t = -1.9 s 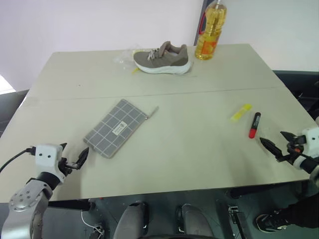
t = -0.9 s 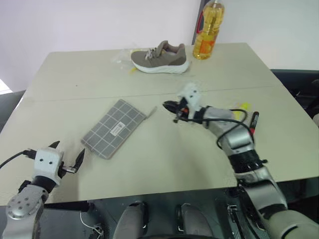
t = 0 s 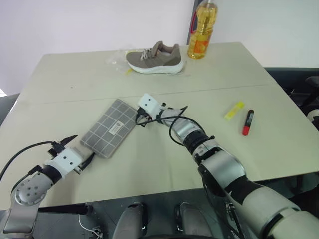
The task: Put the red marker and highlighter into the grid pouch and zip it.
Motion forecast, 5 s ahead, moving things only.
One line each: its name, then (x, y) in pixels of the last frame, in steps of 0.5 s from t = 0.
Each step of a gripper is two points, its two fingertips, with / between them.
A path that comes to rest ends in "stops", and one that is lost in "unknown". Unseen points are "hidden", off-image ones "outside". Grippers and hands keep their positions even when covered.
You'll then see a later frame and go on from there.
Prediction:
grey grid pouch: (111, 128) (108, 131) (107, 131) (106, 130) (120, 119) (139, 114) (140, 114) (159, 110) (171, 107) (166, 105) (167, 103)
left gripper: (78, 135)/(95, 152) (82, 145)/(96, 164) (91, 135)/(103, 155) (99, 136)/(104, 146) (111, 128)/(113, 131) (126, 123)/(129, 124) (128, 124)/(132, 126) (148, 120)/(151, 122) (159, 116)/(162, 118) (154, 115)/(156, 117) (152, 115)/(154, 117)
right gripper: (137, 117)/(139, 114) (135, 118)/(137, 116) (135, 118)/(137, 116) (136, 118)/(138, 114) (153, 111)/(160, 101) (161, 108)/(172, 93) (165, 101)/(167, 99) (160, 116)/(162, 114) (166, 124)/(168, 120) (201, 116)/(208, 107) (232, 109)/(242, 96)

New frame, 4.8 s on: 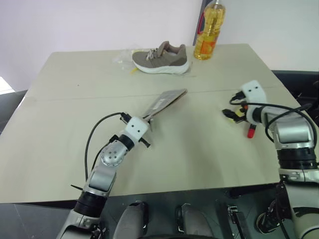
grey grid pouch: (164, 104) (169, 103) (171, 102) (174, 105) (177, 112) (179, 118) (168, 109) (156, 99) (159, 101) (166, 104) (173, 104)
black marker with red cap: (254, 125) (245, 114) (234, 101) (213, 97) (195, 108) (178, 119) (171, 107) (162, 94) (166, 96) (172, 100) (176, 101)
yellow highlighter: (240, 113) (233, 110) (223, 108) (219, 107) (220, 107) (220, 107) (221, 107) (220, 107) (218, 106) (202, 93) (197, 104)
left gripper: (151, 115)/(153, 117) (152, 115)/(155, 117) (154, 115)/(156, 117) (155, 116)/(157, 119) (156, 119)/(158, 122) (158, 123)/(159, 126) (149, 117)/(151, 119) (141, 109)/(143, 111) (144, 111)/(147, 113) (148, 113)/(151, 115) (154, 113)/(156, 115)
right gripper: (222, 111)/(232, 99) (232, 106)/(239, 96) (231, 101)/(236, 96) (216, 101)/(218, 97) (199, 110)/(200, 105) (182, 118)/(182, 113) (193, 116)/(199, 105) (209, 112)/(221, 99) (216, 113)/(222, 109) (204, 102)/(210, 93) (201, 112)/(205, 103)

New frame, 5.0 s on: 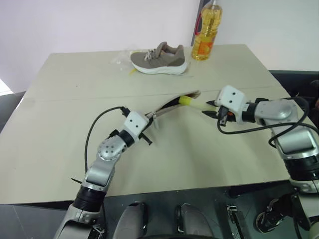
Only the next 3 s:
grey grid pouch: (173, 104) (177, 107) (181, 111) (181, 101) (181, 102) (176, 112) (175, 117)
left gripper: (154, 113)/(156, 115) (158, 115)/(161, 117) (162, 115)/(165, 117) (165, 110)/(168, 112) (166, 111)/(169, 112) (161, 116)/(165, 118) (153, 121)/(162, 130)
right gripper: (201, 112)/(205, 103) (200, 108)/(204, 91) (200, 102)/(203, 76) (186, 111)/(191, 96) (178, 117)/(180, 112) (206, 94)/(209, 90) (214, 112)/(222, 102)

